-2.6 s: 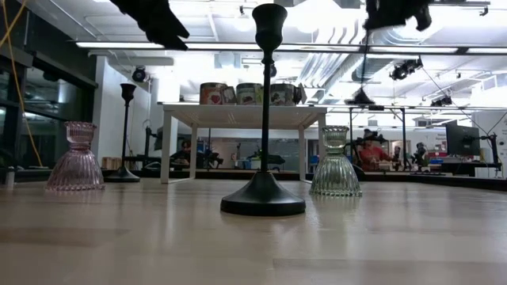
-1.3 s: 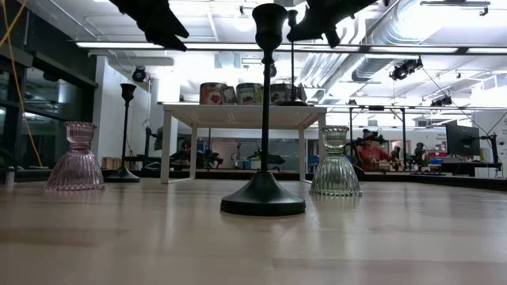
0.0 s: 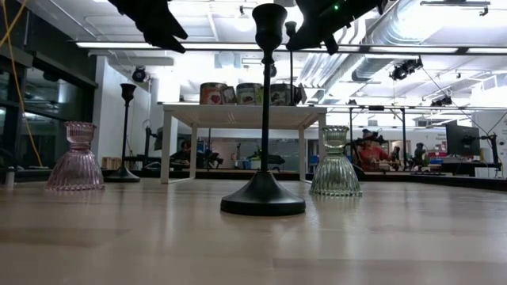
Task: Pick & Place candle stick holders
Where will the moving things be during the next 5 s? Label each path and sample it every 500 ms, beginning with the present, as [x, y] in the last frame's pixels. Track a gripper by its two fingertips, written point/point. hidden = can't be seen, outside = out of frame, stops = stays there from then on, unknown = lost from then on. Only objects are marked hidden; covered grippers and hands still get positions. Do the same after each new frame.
robot's left gripper: [185, 51]/[186, 38] [185, 51]/[186, 38] [184, 51]/[186, 38] [184, 51]/[186, 38] [185, 51]/[186, 38] [183, 53]/[185, 41] [161, 67]/[167, 57] [136, 53]/[142, 37] [92, 81]/[108, 74] [100, 101]/[120, 93] [105, 120]/[128, 116]
robot's right gripper: [288, 50]/[288, 50] [289, 50]/[289, 51] [289, 51]/[289, 51] [291, 52]/[291, 52] [290, 52]/[291, 53] [297, 45]/[303, 51] [322, 55]/[328, 59] [336, 63]/[343, 67] [346, 72]/[352, 75] stops

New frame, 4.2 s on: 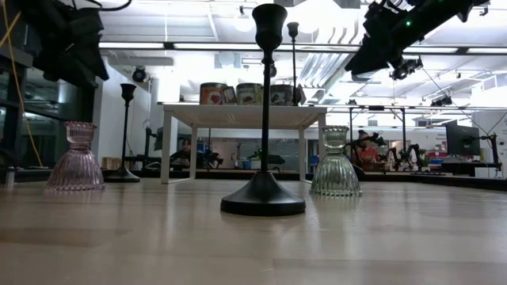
black metal candlestick holder: [124, 133] [124, 133] [124, 133] [124, 133] [124, 133] [124, 133] [126, 132] [128, 131] [129, 98] [138, 65] [169, 53]
robot's left gripper: [91, 87]/[107, 79] [105, 113]/[126, 107] [109, 123]/[131, 118] [114, 124]/[137, 120] [119, 123]/[133, 120] [122, 123]/[131, 121] [126, 122]/[129, 121] [131, 120]/[131, 120] [130, 88]/[130, 88] [139, 57]/[140, 57] [175, 43]/[175, 43]

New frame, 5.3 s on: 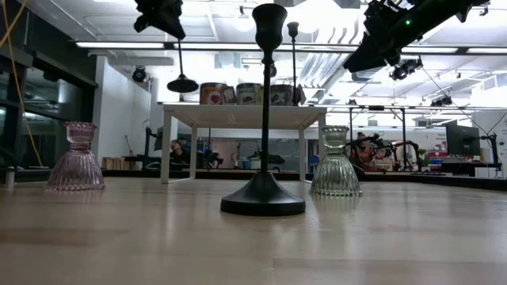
black metal candlestick holder: [180, 50] [202, 53] [221, 52] [234, 53] [239, 58] [244, 63] [246, 66] stops
robot's left gripper: [183, 39]/[183, 38] [202, 39]/[203, 39] [218, 32]/[218, 32] [239, 42]/[239, 42] [249, 55]/[249, 54] [246, 61]/[247, 61] [247, 62]/[247, 62] [248, 66]/[249, 66] [247, 66]/[249, 65] [248, 65]/[250, 65] [243, 66]/[252, 64]

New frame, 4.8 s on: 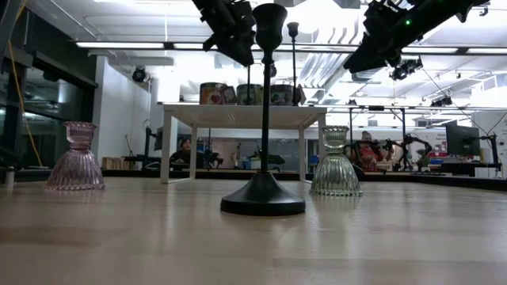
robot's left gripper: [245, 66]/[250, 65] [242, 66]/[252, 64] [222, 57]/[231, 55] [202, 65]/[208, 60] [198, 45]/[196, 30] [200, 85]/[185, 75] [206, 95]/[177, 82] [258, 101]/[232, 92] [267, 78]/[239, 66] [277, 73]/[256, 64] [278, 90]/[263, 84]
robot's right gripper: [344, 69]/[349, 72] [345, 71]/[350, 74] [349, 75]/[354, 77] [354, 73]/[359, 75] [370, 71]/[373, 77] [374, 71]/[377, 78] stops

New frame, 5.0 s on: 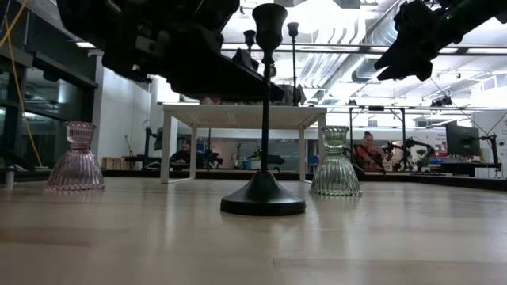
black metal candlestick holder: [265, 110] [265, 110] [266, 108] [260, 85] [241, 68] [218, 53] [209, 63] [206, 68] [209, 72] stops
robot's left gripper: [278, 90]/[263, 84] [282, 76]/[270, 66] [275, 75]/[273, 74] [276, 60]/[276, 60] [243, 4]/[244, 4] [218, 31]/[218, 31] [214, 53]/[215, 53] [210, 61]/[210, 61] [213, 66]/[213, 66] stops

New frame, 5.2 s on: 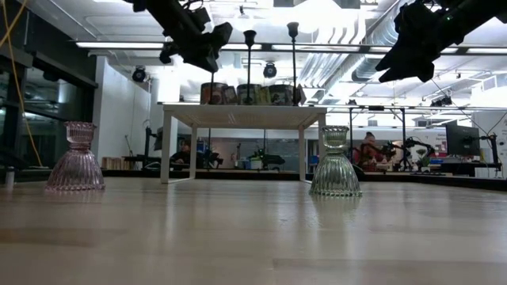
robot's left gripper: [214, 72]/[215, 72] [214, 73]/[214, 73] [210, 77]/[216, 76] [202, 69]/[213, 67] [180, 53]/[191, 50] [175, 37]/[185, 34] stops
robot's right gripper: [376, 71]/[379, 81] [376, 71]/[379, 81] [377, 72]/[380, 82] [378, 73]/[381, 82] [391, 78]/[393, 87] [394, 61]/[396, 78] [423, 41]/[422, 68] outside/[505, 80] outside outside outside

